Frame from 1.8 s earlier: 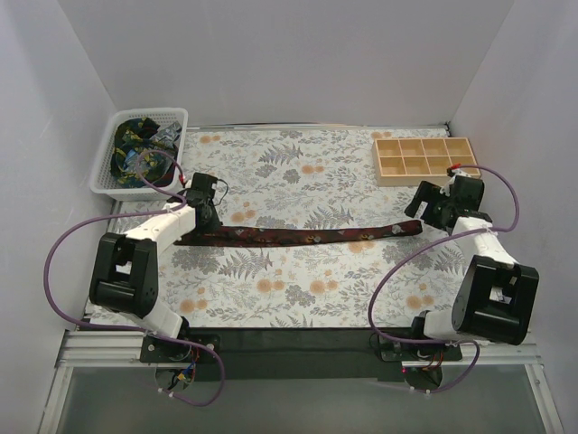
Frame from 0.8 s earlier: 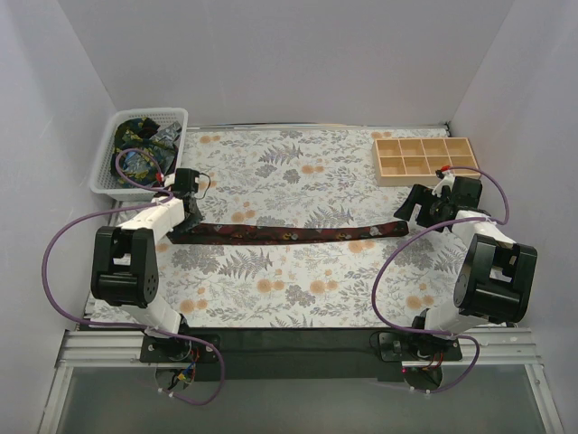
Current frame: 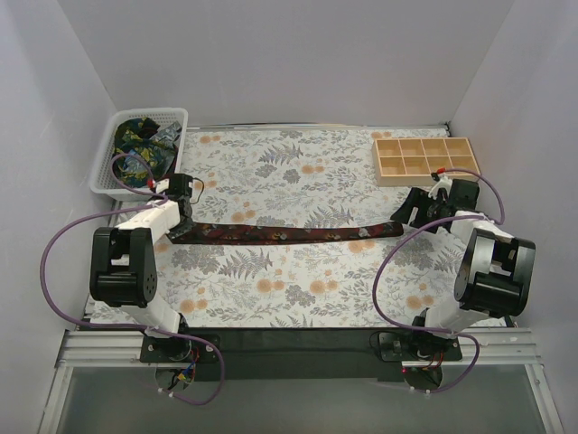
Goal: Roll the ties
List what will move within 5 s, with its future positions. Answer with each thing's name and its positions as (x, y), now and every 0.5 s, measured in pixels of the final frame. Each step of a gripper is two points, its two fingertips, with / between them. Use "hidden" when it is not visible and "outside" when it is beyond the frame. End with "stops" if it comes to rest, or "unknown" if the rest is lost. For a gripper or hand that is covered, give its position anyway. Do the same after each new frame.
dark red patterned tie: (275, 235) (275, 235) (274, 235) (273, 235) (274, 235) (275, 235) (275, 236) (274, 236) (265, 237) (255, 238) (252, 239)
robot's left gripper: (183, 231)/(183, 231) (182, 231)/(182, 231) (183, 225)/(183, 224) (185, 227)/(185, 227) (184, 230)/(186, 224) (199, 221)/(212, 197) (259, 231)/(285, 223) (276, 234)/(300, 235) (268, 247)/(283, 247) (237, 244)/(261, 242) (295, 222)/(317, 221)
robot's right gripper: (393, 217)/(408, 222) (392, 222)/(403, 226) (394, 224)/(400, 227) (397, 227)/(400, 228) (397, 224)/(404, 226) (399, 199)/(421, 205) (378, 208)/(404, 211) (372, 217)/(397, 218) (367, 219)/(392, 218) (365, 222)/(389, 221) (372, 226)/(389, 228)

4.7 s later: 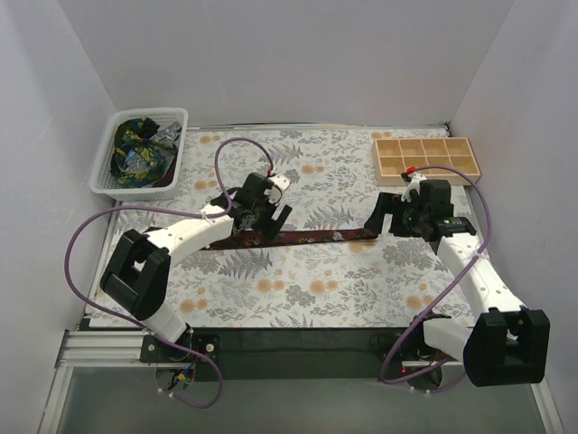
robot's left gripper: (258, 227)/(283, 224) (310, 236)/(332, 238) (329, 232)/(349, 238) (336, 238)/(348, 243) (339, 244)/(347, 248) (338, 246)/(346, 250) (338, 245)/(348, 250) (328, 241)/(345, 245) (319, 235)/(338, 229) (338, 229)/(342, 226) (362, 240)/(364, 239)
robot's right gripper: (367, 224)/(390, 226) (372, 231)/(385, 232) (370, 231)/(381, 232) (368, 232)/(378, 233) (372, 232)/(378, 233) (369, 232)/(379, 233) (375, 234)/(375, 234) (381, 240)/(381, 240) (384, 239)/(384, 239) stops

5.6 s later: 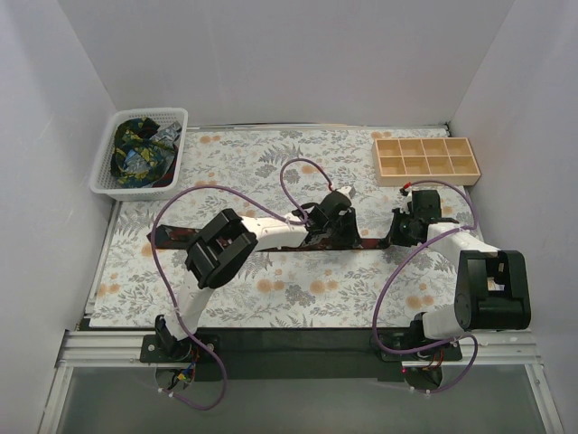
robot's left gripper: (366, 239)/(367, 238) (364, 240)/(364, 240) (364, 240)/(364, 240) (364, 239)/(364, 239) (363, 238)/(363, 238) (357, 238)/(359, 236) (346, 226)/(347, 225) (339, 237)/(339, 236) (340, 237)/(340, 237) (340, 238)/(341, 237) (343, 237)/(345, 235)
robot's right gripper: (386, 240)/(386, 240) (386, 239)/(386, 239) (377, 235)/(378, 235) (362, 233)/(364, 233) (358, 237)/(359, 238) (356, 237)/(357, 237) (356, 237)/(357, 237) (355, 237)/(356, 238) (348, 236)/(355, 238) (345, 232)/(352, 234) (348, 236)/(349, 237)

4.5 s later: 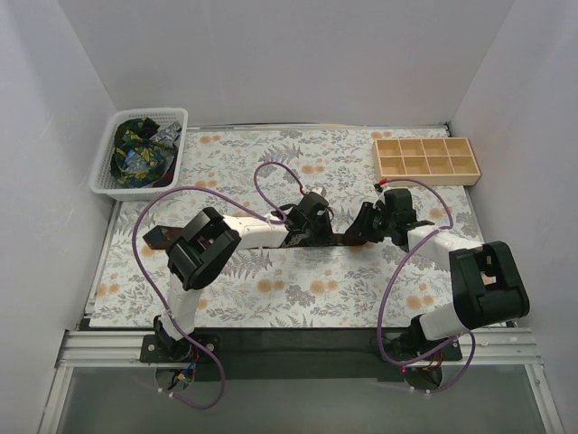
robot's left gripper: (341, 238)/(341, 237) (343, 238)/(345, 235) (348, 236)/(350, 234) (348, 237)/(348, 237) (348, 237)/(348, 237) (348, 237)/(348, 237) (348, 237)/(348, 237) (336, 242)/(343, 233) (310, 238)/(326, 230) (305, 245)/(324, 240) (296, 245)/(319, 249)
robot's right gripper: (346, 232)/(351, 234) (347, 236)/(349, 236) (347, 236)/(348, 236) (346, 235)/(349, 236) (364, 229)/(377, 232) (353, 236)/(362, 238) (351, 238)/(355, 239) (356, 239)/(356, 239) stops

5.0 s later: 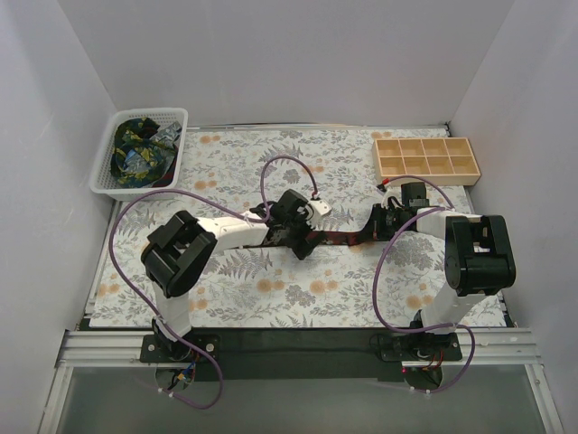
dark red patterned tie: (252, 240) (253, 243) (255, 248) (256, 249) (258, 246) (263, 247) (271, 256) (273, 261) (270, 263) (265, 264) (263, 265)
robot's left gripper: (296, 245)/(318, 248) (299, 243)/(310, 244) (298, 254)/(316, 255) (281, 251)/(305, 252) (283, 246)/(302, 246) (286, 246)/(300, 246) (295, 256)/(312, 257) (296, 258)/(318, 254) (279, 246)/(294, 232) (279, 250)/(289, 237) (283, 251)/(288, 243)
robot's right gripper: (358, 238)/(358, 238) (358, 238)/(358, 238) (360, 237)/(360, 237) (363, 235)/(363, 236) (370, 234)/(370, 234) (373, 230)/(373, 230) (387, 231)/(387, 231) (394, 226)/(394, 226) (383, 229)/(383, 228) (376, 235)/(376, 234) (381, 229)/(381, 229)

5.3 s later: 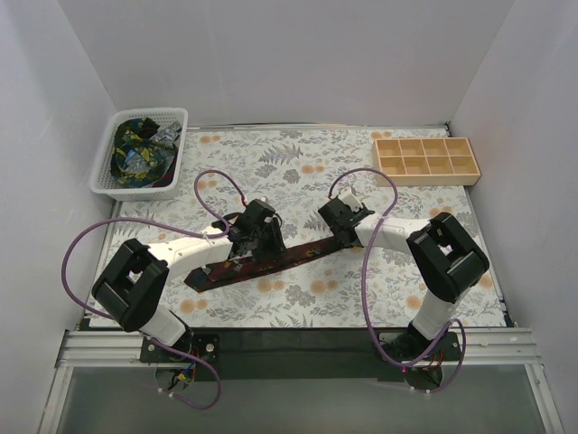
dark red patterned tie: (262, 265) (257, 265) (251, 266) stops
robot's left gripper: (285, 253)/(290, 246) (284, 255)/(289, 248) (285, 256)/(290, 248) (288, 252)/(293, 244) (287, 256)/(292, 250) (288, 257)/(292, 252) (289, 256)/(293, 251) (291, 252)/(298, 243) (304, 236)/(324, 218) (331, 231)/(358, 231) (339, 222)/(361, 226)
robot's right gripper: (380, 229)/(380, 229) (368, 235)/(369, 234) (356, 237)/(363, 232) (350, 236)/(355, 232) (345, 226)/(349, 224) (342, 230)/(346, 226) (335, 233)/(343, 226) (329, 228)/(339, 221) (345, 203)/(372, 195) (372, 215)/(397, 222) (375, 216)/(399, 225)

